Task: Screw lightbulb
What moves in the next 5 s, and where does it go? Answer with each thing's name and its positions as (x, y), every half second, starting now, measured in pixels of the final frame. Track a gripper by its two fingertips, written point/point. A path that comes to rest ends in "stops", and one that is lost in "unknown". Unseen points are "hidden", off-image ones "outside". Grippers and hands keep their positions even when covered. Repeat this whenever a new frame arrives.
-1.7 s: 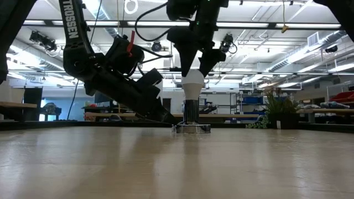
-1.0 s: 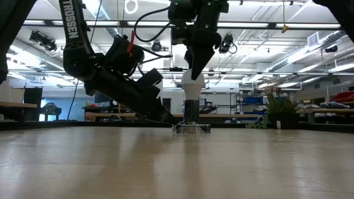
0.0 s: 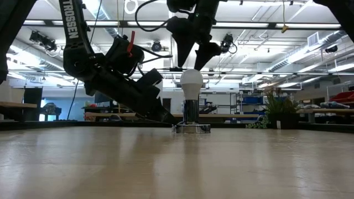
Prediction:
robot's right gripper: (179, 66)/(194, 73) (184, 76)/(198, 82) (188, 77)/(189, 81) (188, 69)/(187, 74) (181, 69)/(195, 76) (185, 77)/(195, 82) (195, 78)/(189, 80) (176, 56)/(187, 63) (181, 79)/(195, 84) (187, 81)/(182, 80) (177, 59)/(178, 62)

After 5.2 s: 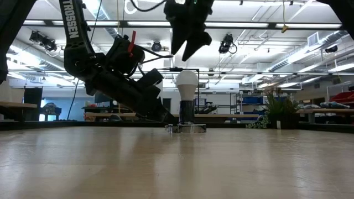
white light bulb: (187, 87) (189, 87) (190, 87) (197, 102) (207, 121) (206, 120) (197, 120) (190, 119) (197, 120) (204, 120) (210, 121)
robot's left gripper: (175, 125)/(175, 125) (175, 125)/(175, 125) (175, 125)/(175, 125) (175, 125)/(175, 125) (175, 125)/(175, 125) (175, 124)/(175, 124) (176, 122)/(176, 122) (177, 113)/(177, 113) (175, 102)/(175, 102) (167, 103)/(167, 103) (164, 100)/(164, 100)
robot's right gripper: (172, 53)/(182, 60) (181, 76)/(192, 80) (184, 76)/(183, 78) (179, 65)/(180, 65) (195, 82)/(196, 82) (199, 103)/(199, 103) (201, 107)/(201, 107) (190, 99)/(191, 99) (187, 107)/(187, 107) (190, 116)/(190, 116) (185, 100)/(185, 100)

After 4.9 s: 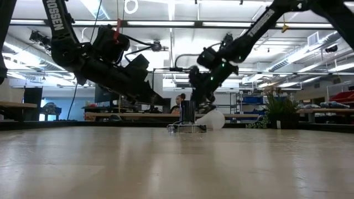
white light bulb: (210, 121) (209, 121) (209, 121) (210, 121) (208, 121) (203, 120) (200, 120) (202, 120) (208, 120) stops
robot's left gripper: (166, 102)/(166, 102) (152, 83)/(152, 83) (152, 76)/(152, 76) (152, 75)/(152, 75) (151, 71)/(151, 71) (149, 71)/(149, 71) (149, 72)/(149, 72) (145, 76)/(145, 76) (128, 72)/(128, 72) (121, 71)/(121, 71) (107, 64)/(107, 64)
robot's right gripper: (185, 109)/(185, 109) (190, 73)/(190, 73) (204, 63)/(204, 63) (203, 62)/(203, 63) (205, 54)/(205, 54) (238, 51)/(238, 51) (259, 54)/(259, 54) (276, 51)/(276, 51) (272, 64)/(271, 64) stops

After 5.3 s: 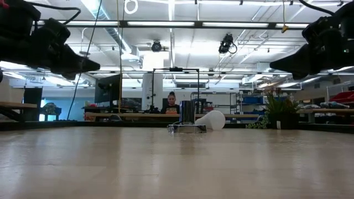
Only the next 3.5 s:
robot's left gripper: (99, 67)/(99, 67) (97, 60)/(97, 60) (98, 65)/(98, 65) (99, 64)/(99, 64) (100, 50)/(100, 50) stops
robot's right gripper: (270, 66)/(270, 66) (267, 75)/(267, 75) (267, 74)/(267, 75) (269, 62)/(269, 63) stops

